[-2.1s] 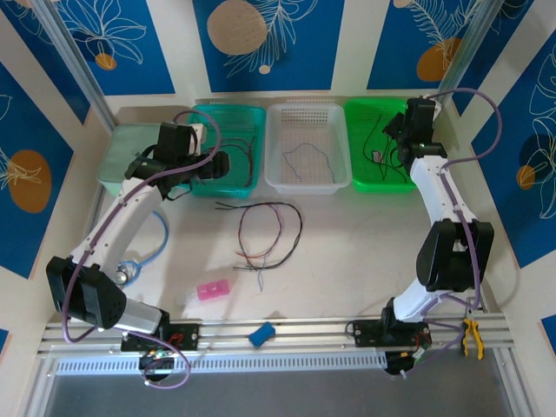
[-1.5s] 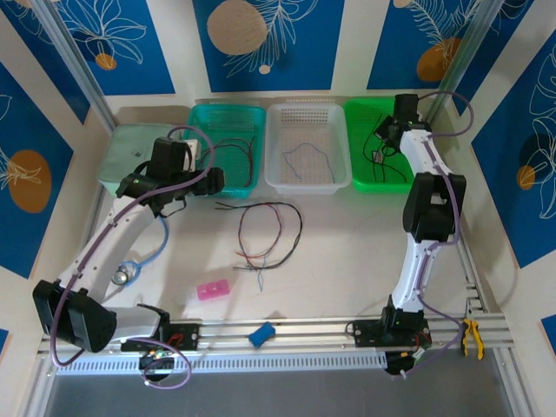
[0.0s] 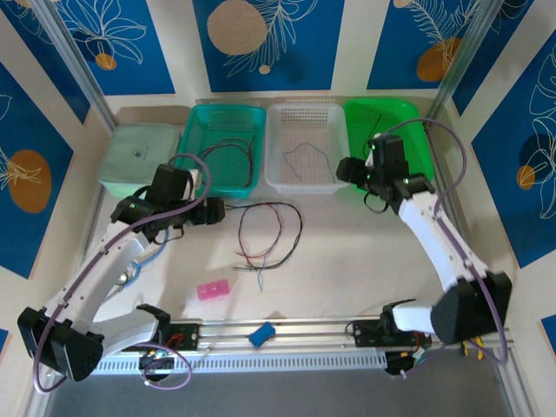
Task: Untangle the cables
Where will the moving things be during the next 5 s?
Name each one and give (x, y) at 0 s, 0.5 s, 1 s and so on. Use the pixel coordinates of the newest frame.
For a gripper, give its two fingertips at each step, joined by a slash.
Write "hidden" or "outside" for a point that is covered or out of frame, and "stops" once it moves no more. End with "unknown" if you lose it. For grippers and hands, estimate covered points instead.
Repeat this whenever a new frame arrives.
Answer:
red cable: (259, 234) (259, 234) (259, 234) (259, 234) (259, 234) (259, 234) (260, 233) (261, 233) (261, 233) (268, 224) (274, 217)
thin blue cable: (261, 242) (261, 242) (261, 242) (261, 242) (261, 242) (260, 241) (259, 238) (259, 235) (259, 233) (268, 221) (275, 213)
robot's left gripper: (193, 212)/(220, 210) (197, 235)/(223, 232) (199, 244)/(224, 240) (199, 247)/(224, 243) (200, 247)/(225, 243) (200, 247)/(225, 243) (199, 247)/(223, 243) (199, 246)/(224, 242) (211, 226)/(233, 228) (229, 213)/(246, 219) (241, 199)/(253, 208)
robot's right gripper: (345, 169)/(365, 176) (306, 229)/(318, 232) (283, 255)/(291, 258) (268, 257)/(275, 261) (262, 257)/(269, 260) (261, 256)/(267, 258) (264, 257)/(264, 257) (269, 237)/(269, 237) (284, 215)/(284, 215) (289, 188)/(290, 189) (284, 170)/(284, 170)

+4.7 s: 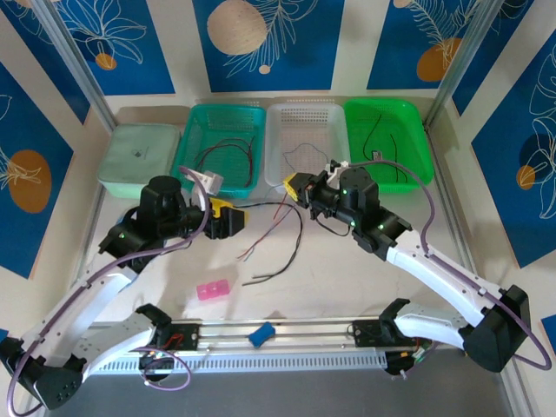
red cable: (271, 221) (276, 214) (280, 208) (285, 202) (287, 164) (279, 148) (266, 136) (257, 129) (233, 141) (223, 145) (213, 150)
thin blue cable: (272, 216) (277, 210) (283, 204) (288, 197) (320, 160) (360, 139) (371, 120) (386, 91) (407, 77) (410, 60) (413, 55)
robot's left gripper: (232, 207)/(248, 214) (246, 198)/(257, 206) (268, 200)/(270, 202) (264, 197)/(264, 197) (231, 170)/(231, 170) (201, 166)/(202, 167) (161, 161)/(162, 161) (151, 178)/(152, 178) (133, 192)/(133, 192) (130, 199)/(131, 198) (125, 207)/(125, 206)
robot's right gripper: (286, 180)/(286, 181) (285, 169)/(285, 169) (284, 169)/(284, 169) (298, 160)/(298, 160) (348, 130)/(347, 130) (420, 121)/(420, 121) (450, 101)/(450, 102) (490, 49)/(490, 49) (512, 21)/(512, 22) outside outside

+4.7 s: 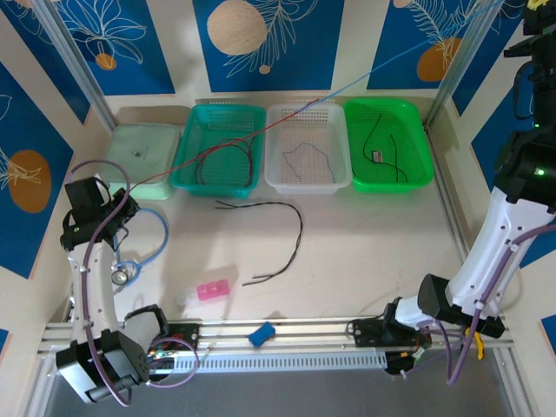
red cable: (222, 145) (207, 153) (200, 189) (208, 181) (146, 113) (156, 65) (204, 83) (200, 117) (222, 156) stops
thin blue cable: (407, 52) (417, 56) (491, 56) (395, 100) (423, 78) (382, 104) (408, 97) (395, 104) (410, 104) (405, 108) (403, 109)
robot's left gripper: (129, 203)/(130, 203) (122, 209)/(123, 209) (122, 200)/(122, 200) (136, 157)/(136, 156) (122, 73)/(122, 73) (128, 20)/(129, 20) (143, 13)/(143, 13) (174, 55)/(175, 55) (214, 124)/(215, 123) (240, 168)/(240, 168) (231, 169)/(249, 164)
robot's right gripper: outside outside outside outside (434, 2)/(434, 2) (432, 12)/(431, 12) (428, 25)/(428, 25) (435, 25)/(435, 25) (434, 31)/(434, 31) (431, 37)/(431, 37) (430, 40)/(430, 41)

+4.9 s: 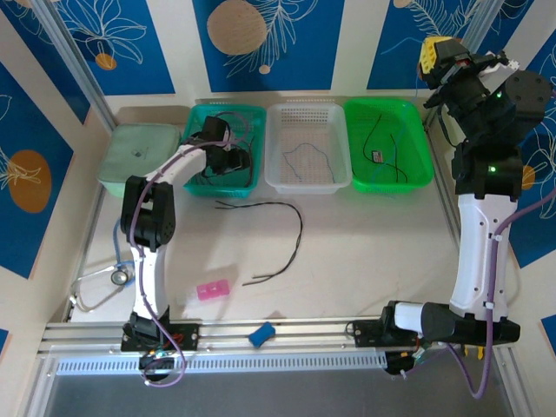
thin blue cable: (401, 111) (388, 106) (347, 97) (314, 94) (301, 136) (298, 151) (299, 153) (301, 154) stops
robot's left gripper: (234, 170)/(248, 166) (215, 137)/(239, 133) (194, 153)/(219, 149) (191, 178)/(215, 171) (188, 182)/(212, 176) (188, 190)/(212, 184) (188, 193)/(212, 187) (183, 202)/(207, 196) (181, 218)/(205, 212) (186, 229)/(210, 224) (185, 232)/(210, 227)
robot's right gripper: (431, 40)/(431, 40) (417, 38)/(416, 38) (358, 20)/(358, 20) (322, 12)/(322, 13) (311, 97)/(311, 98) (307, 127)/(307, 127) (308, 162)/(308, 162) (300, 152)/(316, 169) (292, 146)/(318, 155) (261, 255)/(276, 236) (266, 281)/(266, 263)

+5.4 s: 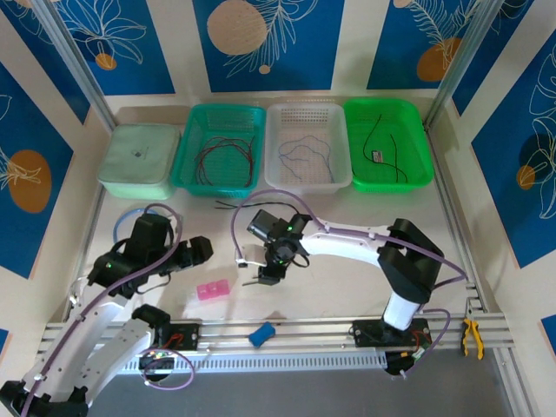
long black cable: (273, 238) (273, 238) (273, 238) (273, 238) (273, 238) (273, 238) (270, 226) (267, 214) (266, 208) (267, 213) (268, 214)
long black cable: (271, 242) (271, 242) (271, 242) (271, 242) (271, 242) (271, 242) (267, 229) (263, 216) stops
robot's left gripper: (187, 256)/(209, 248) (188, 258)/(209, 251) (187, 259)/(209, 251) (187, 259)/(209, 252) (186, 261)/(208, 253) (183, 256)/(205, 248) (183, 250)/(204, 243) (199, 223)/(217, 219) (240, 208)/(255, 208) (257, 194)/(266, 194) (259, 189)/(267, 189)
robot's right gripper: (264, 279)/(264, 270) (260, 276)/(260, 267) (261, 278)/(261, 269) (261, 278)/(262, 270) (261, 275)/(262, 269) (261, 270)/(261, 270) (253, 232)/(254, 232) (267, 200)/(267, 200) (272, 186)/(272, 186) (276, 184)/(276, 184) (276, 184)/(276, 184)

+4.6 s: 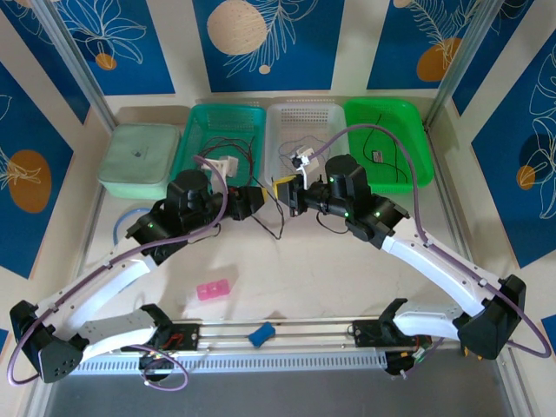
long black cable: (268, 214) (268, 214) (270, 214) (296, 190) (316, 166) (341, 145) (381, 121) (425, 112) (441, 105) (450, 91) (477, 84)
long black cable: (265, 213) (265, 212) (265, 210) (270, 196) (259, 181) (244, 164) (233, 148) (234, 175) (243, 198) (241, 200) (235, 212)
robot's left gripper: (257, 192)/(266, 192) (260, 188)/(266, 188) (259, 183)/(259, 183) (231, 177)/(232, 178) (194, 174)/(194, 174) (165, 162)/(165, 162) (140, 154)/(141, 153) (141, 198)/(141, 197) (143, 216)/(144, 216) (139, 221)/(139, 220) (132, 235)/(133, 235)
robot's right gripper: (276, 184)/(276, 184) (276, 184)/(276, 184) (281, 182)/(281, 182) (328, 156)/(328, 156) (393, 131)/(393, 131) (446, 108)/(447, 108) (510, 90)/(510, 90) outside outside outside outside

